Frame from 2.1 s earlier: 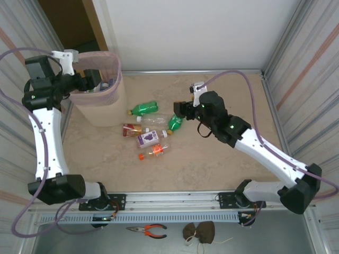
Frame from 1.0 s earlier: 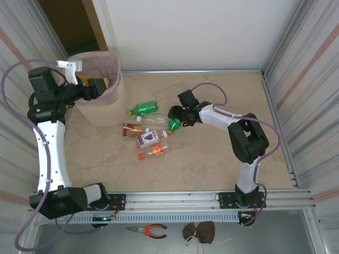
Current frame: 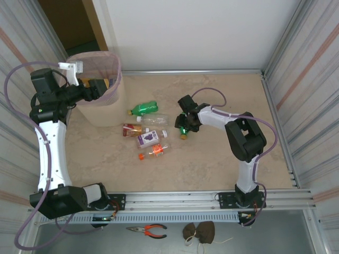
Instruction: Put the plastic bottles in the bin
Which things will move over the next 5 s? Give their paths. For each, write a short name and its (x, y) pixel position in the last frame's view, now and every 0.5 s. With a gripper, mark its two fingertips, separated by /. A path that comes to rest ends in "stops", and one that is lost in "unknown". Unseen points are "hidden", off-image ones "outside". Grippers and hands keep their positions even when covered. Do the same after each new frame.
green bottle with yellow cap: (184, 125) (181, 115) (179, 105) (175, 98) (170, 95) (168, 94) (166, 94) (164, 94) (139, 79) (104, 65) (84, 72)
robot's left gripper: (97, 81)/(108, 82) (101, 81)/(111, 83) (113, 82)/(122, 87) (123, 86)/(131, 93) (132, 85)/(140, 95) (145, 81)/(150, 96) (164, 86)/(166, 102) (168, 89)/(169, 100) (148, 73)/(152, 83) (100, 59)/(110, 62) (77, 65)/(88, 67)
robot's right gripper: (179, 126)/(189, 128) (180, 116)/(191, 117) (177, 107)/(187, 106) (165, 105)/(175, 101) (164, 102)/(173, 96) (162, 103)/(170, 94) (158, 105)/(165, 93) (157, 106)/(164, 94) (166, 110)/(178, 93) (173, 111)/(186, 95) (171, 112)/(183, 97)

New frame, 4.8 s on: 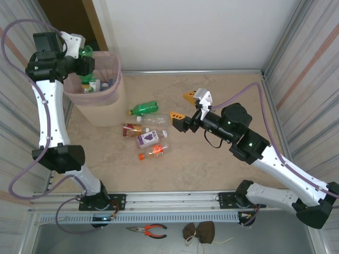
green bottle with yellow cap: (86, 68) (81, 79) (84, 82) (86, 84) stops
robot's left gripper: (81, 60)/(92, 62) (76, 75)/(87, 76) (75, 81)/(90, 81) (74, 66)/(88, 66) (82, 74)/(90, 74) (79, 67)/(91, 67) (91, 74)/(101, 74) (98, 82)/(106, 83) (98, 81)/(106, 82) (98, 81)/(106, 82) (98, 77)/(106, 79)
robot's right gripper: (171, 112)/(184, 96) (171, 112)/(183, 97) (171, 113)/(184, 98) (172, 113)/(185, 99) (172, 115)/(185, 101) (168, 120)/(180, 107) (167, 141)/(170, 126) (162, 152)/(160, 138) (163, 157)/(160, 145) stops

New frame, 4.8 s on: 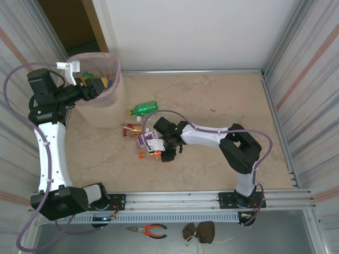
clear bottle with orange label: (156, 154) (156, 136) (157, 119) (159, 111) (158, 110) (141, 94) (107, 66) (94, 59) (100, 65) (100, 68) (100, 72)
robot's left gripper: (98, 80)/(106, 81) (102, 74)/(110, 78) (130, 80)/(136, 88) (147, 89)/(151, 95) (149, 91)/(151, 94) (136, 79)/(139, 81) (82, 47)/(85, 46) (74, 50)/(76, 47) (87, 57)/(89, 54) (79, 56)/(85, 50) (85, 51)/(91, 48)
robot's right gripper: (163, 158)/(161, 148) (157, 144)/(159, 134) (157, 126)/(162, 115) (157, 120)/(162, 109) (157, 119)/(163, 109) (160, 121)/(170, 104) (164, 120)/(175, 104) (164, 121)/(175, 104) (164, 122)/(175, 106) (163, 124)/(174, 107) (162, 125)/(172, 108)

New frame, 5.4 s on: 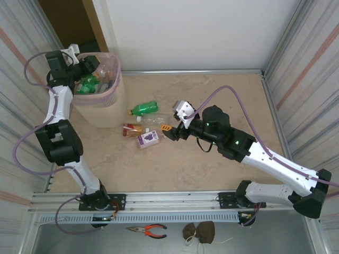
bottle with purple grape label: (151, 138) (151, 138) (151, 138) (151, 138) (151, 138) (152, 139) (154, 136) (153, 120) (133, 87) (98, 62) (76, 71)
robot's left gripper: (96, 63)/(100, 60) (105, 62)/(111, 61) (134, 92)/(141, 96) (152, 125)/(160, 135) (150, 130)/(157, 140) (151, 133)/(158, 144) (152, 134)/(158, 143) (156, 116)/(163, 125) (129, 77)/(138, 84) (89, 59)/(102, 62) (64, 68)/(78, 69)
robot's right gripper: (162, 124)/(173, 108) (164, 122)/(177, 108) (182, 110)/(196, 105) (186, 112)/(200, 109) (188, 112)/(202, 110) (188, 112)/(201, 110) (189, 112)/(202, 109) (191, 112)/(204, 109) (191, 111)/(204, 109) (190, 111)/(203, 108) (186, 110)/(199, 108)

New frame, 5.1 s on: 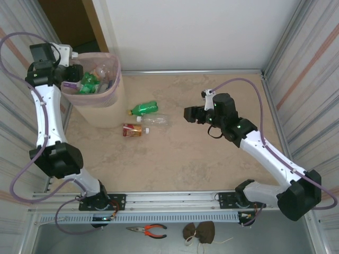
green bottle with yellow cap: (87, 85) (84, 86) (80, 85) (77, 85) hidden hidden (76, 84) stops
bottle with purple grape label: (72, 73) (74, 77) (82, 81) (89, 85) hidden hidden (89, 85) stops
amber bottle with red label: (135, 130) (135, 130) (135, 130) (135, 130) (135, 130) (135, 130) (135, 131) (135, 132) (136, 136) (140, 133) (144, 120)
robot's left gripper: (65, 69)/(79, 70) (66, 73)/(82, 74) (67, 67)/(83, 68) (92, 74)/(101, 75) (119, 75)/(128, 80) (146, 107)/(152, 121) (137, 120)/(143, 134) (136, 123)/(140, 137) (134, 132)/(138, 143) (138, 135)/(142, 144) (146, 119)/(152, 128)
robot's right gripper: (185, 110)/(198, 108) (186, 109)/(198, 107) (186, 110)/(198, 109) (187, 110)/(198, 109) (188, 112)/(200, 111) (190, 113)/(202, 112) (191, 113)/(203, 112) stops

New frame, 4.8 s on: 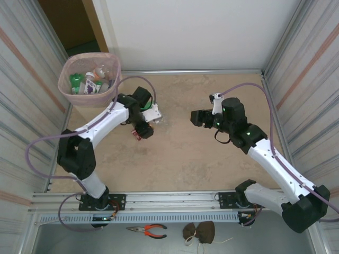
amber bottle with red label: (144, 130) (144, 105) (118, 71) (92, 57) (89, 60) (88, 63) (86, 67) (85, 69) (83, 71) (83, 71) hidden
robot's left gripper: (144, 125)/(149, 135) (141, 101)/(148, 110) (115, 70)/(125, 74) (89, 56)/(96, 51) (88, 67)/(89, 55) (89, 70)/(86, 53) (86, 63)/(84, 48) (93, 48)/(93, 36) (86, 59)/(88, 47) (89, 58)/(93, 45) (98, 61)/(106, 54)
robot's right gripper: (192, 113)/(204, 112) (193, 113)/(205, 111) (193, 113)/(205, 111) (193, 114)/(205, 112) (192, 114)/(204, 112) (192, 114)/(204, 112) (192, 114)/(204, 112) (192, 114)/(204, 112) (193, 115)/(205, 113) (192, 115)/(205, 113) (183, 115)/(194, 109)

